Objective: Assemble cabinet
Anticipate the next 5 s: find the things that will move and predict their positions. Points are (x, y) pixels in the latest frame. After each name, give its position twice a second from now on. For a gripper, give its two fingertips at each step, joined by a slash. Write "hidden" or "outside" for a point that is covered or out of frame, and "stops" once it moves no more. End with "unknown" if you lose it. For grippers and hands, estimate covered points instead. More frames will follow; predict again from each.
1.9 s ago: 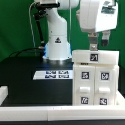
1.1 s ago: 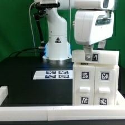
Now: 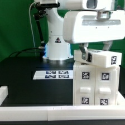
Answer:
white cabinet top: (97, 57) (99, 58) (99, 58) (98, 58) (98, 58) (101, 58) (102, 57) (99, 58) (98, 58) (97, 59) (97, 59)
white cabinet body with doors: (96, 87) (97, 87) (97, 87) (98, 87) (98, 87) (100, 87) (100, 86) (99, 87) (98, 87) (97, 87) (96, 87)
gripper: (88, 59)/(103, 56) (87, 58)/(107, 57) (87, 57)/(108, 58) (90, 57)/(108, 59) (93, 57)/(107, 59) (99, 57)/(105, 60) (105, 57)/(104, 60) (109, 56)/(105, 60) (111, 48)/(109, 52) (108, 47)/(112, 50) (102, 47)/(124, 46)

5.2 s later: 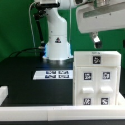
gripper: (100, 48)/outside (95, 48)/outside (87, 49)/(115, 44) (89, 50)/(109, 44) (98, 52)/(101, 47) (98, 55)/(94, 51) (95, 61)/(93, 55) (93, 60)/(92, 56) (89, 60)/(96, 56) (85, 59)/(100, 57) (83, 59)/(102, 57)

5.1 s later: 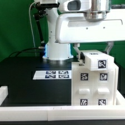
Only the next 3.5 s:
white cabinet top: (96, 60) (94, 60) (95, 59) (98, 59) (98, 58) (98, 57) (95, 58) (95, 58)
white cabinet body with doors: (94, 87) (96, 87) (96, 87) (98, 87) (97, 86) (95, 85) (93, 86) (93, 86)
gripper: (83, 59)/(103, 57) (86, 58)/(106, 58) (90, 57)/(107, 59) (96, 56)/(107, 59) (101, 56)/(102, 60) (104, 55)/(101, 60) (107, 51)/(105, 56) (113, 45)/(111, 48)

